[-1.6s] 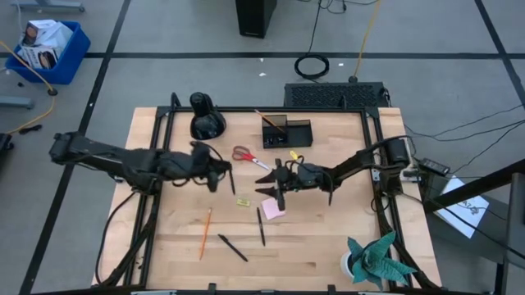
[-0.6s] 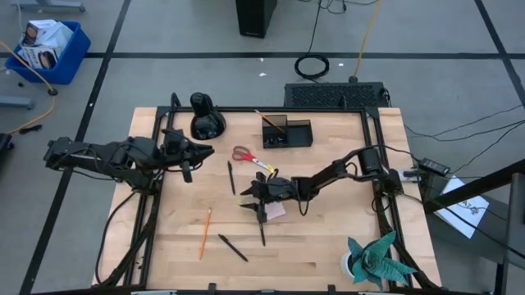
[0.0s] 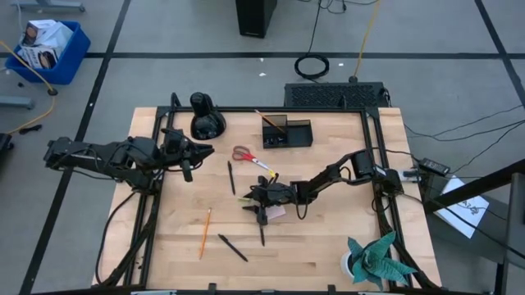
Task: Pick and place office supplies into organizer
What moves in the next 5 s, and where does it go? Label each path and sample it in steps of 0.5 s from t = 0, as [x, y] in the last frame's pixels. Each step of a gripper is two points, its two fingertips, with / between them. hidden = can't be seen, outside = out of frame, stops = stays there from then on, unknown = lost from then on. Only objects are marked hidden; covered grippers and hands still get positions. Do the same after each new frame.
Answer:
small green eraser: [244, 201] [251, 187] [257, 173] [264, 159] [276, 141] [280, 133] hidden hidden hidden hidden [277, 143]
robot's left gripper: [214, 147]/[215, 149] [214, 147]/[215, 149] [214, 146]/[215, 149] [214, 144]/[214, 146] [214, 144]/[214, 147] [213, 142]/[214, 145] [213, 143]/[214, 146] [213, 143]/[214, 146] [213, 143]/[214, 146] [218, 166]/[219, 168] [229, 166]/[230, 168]
robot's right gripper: [243, 207]/[244, 198] [243, 199]/[244, 196] [241, 187]/[242, 186] [264, 157]/[265, 157] [277, 143]/[278, 142] [278, 136]/[279, 136] [275, 141]/[276, 140] [274, 137]/[277, 135] [265, 138]/[268, 134] [263, 145]/[266, 140] [267, 176]/[268, 171]

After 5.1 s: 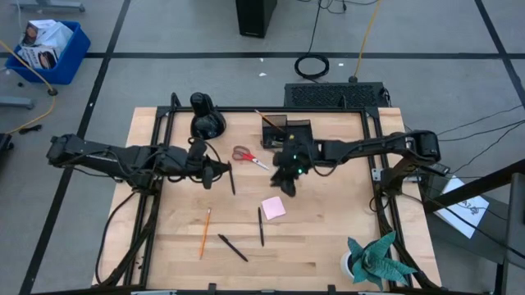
pink sticky note pad: [273, 207] [273, 207] [274, 208] [274, 209] [272, 209] [270, 209] [274, 199] [280, 182] [287, 166] [292, 153] [295, 142]
robot's right gripper: [270, 186]/[271, 181] [270, 210]/[266, 197] [276, 221]/[270, 201] [275, 220]/[269, 200] [275, 220]/[270, 201] [276, 218]/[273, 205] [276, 207]/[273, 194] [278, 199]/[276, 187] [283, 178]/[283, 165] [293, 155]/[293, 142] [295, 135]/[297, 123]

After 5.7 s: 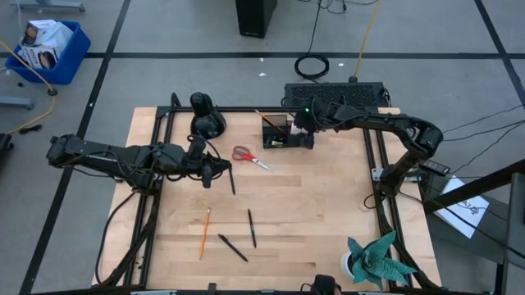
robot's left gripper: [231, 162]/[232, 164] [231, 162]/[232, 164] [231, 162]/[232, 164] [232, 159]/[233, 161] [233, 174]/[232, 177] [223, 188]/[225, 189] [221, 207]/[224, 207] [205, 210]/[208, 209] [212, 207]/[215, 206] [210, 207]/[216, 206] [214, 213]/[222, 211]
robot's right gripper: [297, 134]/[301, 121] [297, 133]/[301, 118] [286, 149]/[291, 134] [267, 176]/[273, 161] [269, 182]/[278, 169] [283, 192]/[287, 176] [281, 204]/[280, 187] [278, 194]/[279, 177] [278, 194]/[279, 178] [280, 199]/[279, 183] [281, 200]/[280, 183]

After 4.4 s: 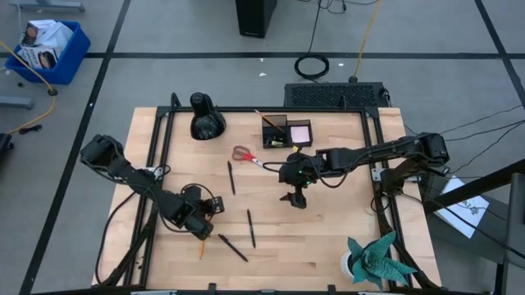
robot's left gripper: [210, 208]/[215, 207] [211, 214]/[219, 212] [226, 224]/[232, 229] [202, 254]/[203, 264] [200, 247]/[199, 257] [201, 251]/[199, 260] [205, 253]/[203, 260] [210, 254]/[210, 255] [217, 246]/[217, 247] [228, 232]/[228, 233] [231, 211]/[232, 211]
robot's right gripper: [280, 199]/[279, 183] [280, 199]/[279, 183] [290, 207]/[289, 191] [285, 205]/[285, 191] [280, 204]/[281, 190] [277, 203]/[279, 190] [277, 207]/[279, 193] [277, 207]/[279, 193] [278, 207]/[280, 193] [284, 208]/[286, 194] [284, 209]/[286, 194]

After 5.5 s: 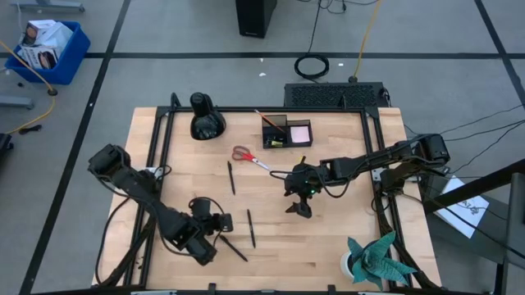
robot's left gripper: [226, 216]/[226, 216] [210, 202]/[210, 202] [213, 210]/[213, 210] [212, 208]/[212, 208] [222, 194]/[222, 194] [231, 185]/[232, 185] [240, 186]/[242, 186] [220, 203]/[222, 202] [217, 197]/[219, 197] [191, 197]/[193, 197] [187, 201]/[189, 201]
robot's right gripper: [286, 212]/[285, 197] [273, 207]/[273, 192] [271, 201]/[272, 185] [280, 202]/[281, 187] [289, 203]/[291, 189] stops

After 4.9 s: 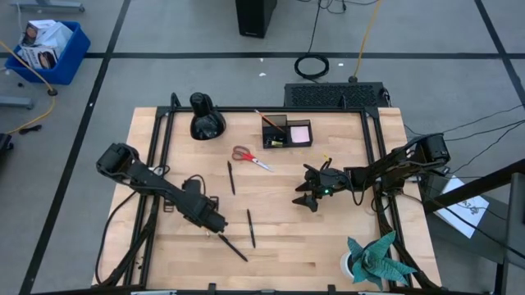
robot's left gripper: [189, 200]/[191, 200] [193, 214]/[195, 214] [199, 224]/[200, 223] [196, 225]/[198, 224] [190, 225]/[192, 224] [197, 217]/[205, 214] [190, 213]/[198, 210] [194, 215]/[200, 213] stops

